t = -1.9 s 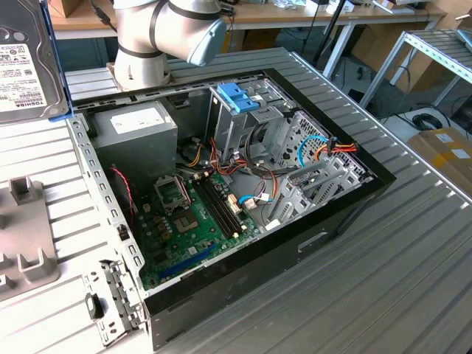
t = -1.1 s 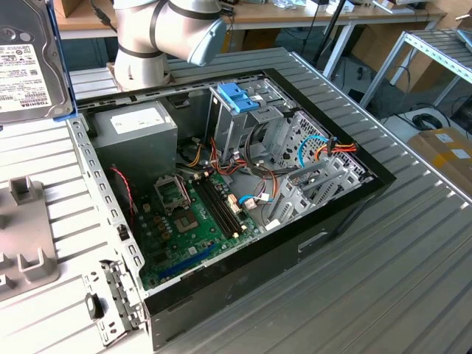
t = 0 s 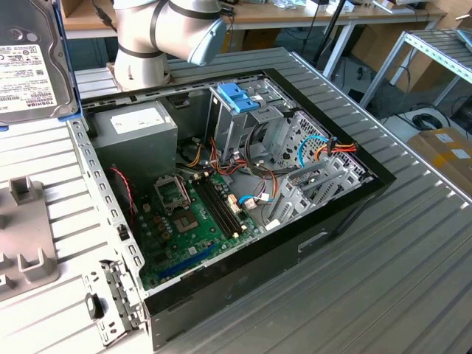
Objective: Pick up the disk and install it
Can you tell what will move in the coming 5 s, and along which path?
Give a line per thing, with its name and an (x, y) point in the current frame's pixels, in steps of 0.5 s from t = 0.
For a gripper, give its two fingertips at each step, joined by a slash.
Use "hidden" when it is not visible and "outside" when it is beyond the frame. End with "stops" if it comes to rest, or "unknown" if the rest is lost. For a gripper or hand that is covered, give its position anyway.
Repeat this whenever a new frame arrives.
hard disk in blue caddy: (11, 60) (13, 60) (15, 60) (16, 60) (17, 60) (19, 60) (20, 60) (21, 60) (23, 60) (25, 60) (28, 60)

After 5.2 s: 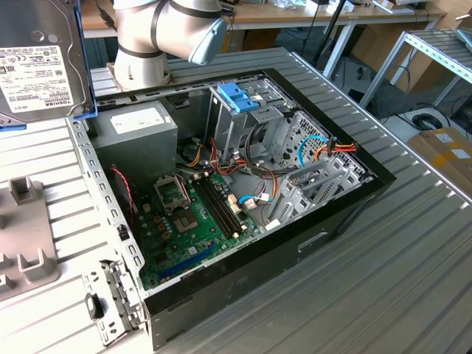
hard disk in blue caddy: (29, 60) (30, 60) (32, 60) (33, 60) (34, 60) (35, 60) (36, 60) (38, 60) stops
gripper: outside outside outside outside outside outside outside/(0, 46) outside/(2, 46) outside/(3, 46) stops

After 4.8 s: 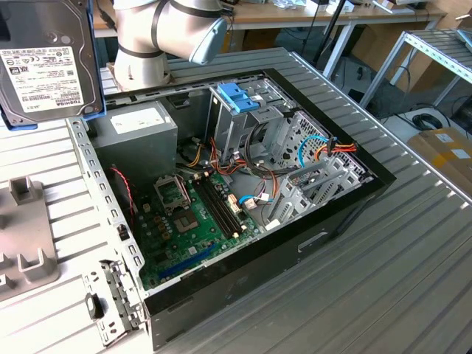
hard disk in blue caddy: (41, 60) (42, 60) (43, 60) (45, 60) (46, 60) (48, 60) (49, 60) (51, 60) (53, 60) stops
gripper: (2, 32)/(6, 47) (4, 32)/(7, 47) (6, 32)/(9, 47) (7, 33)/(11, 47) (9, 33)/(13, 47) (11, 33)/(15, 47) (13, 33)/(17, 47) (16, 33)/(19, 48) (17, 33)/(21, 48) (19, 34)/(23, 48) (21, 34)/(25, 48)

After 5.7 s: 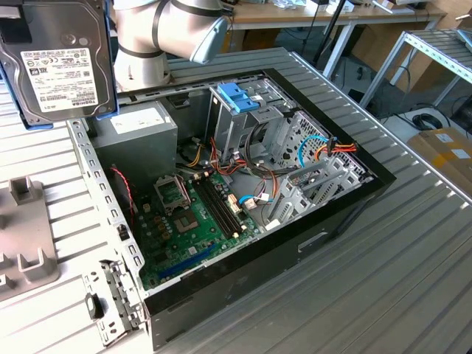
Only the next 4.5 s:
hard disk in blue caddy: (58, 60) (59, 60) (60, 60) (62, 60) (63, 60) (65, 60) (67, 60) stops
gripper: (23, 34)/(27, 48) (25, 34)/(29, 48) (26, 34)/(30, 48) (28, 35)/(32, 49) (31, 35)/(35, 49) (33, 35)/(38, 49) (35, 35)/(40, 49) (37, 36)/(42, 49) stops

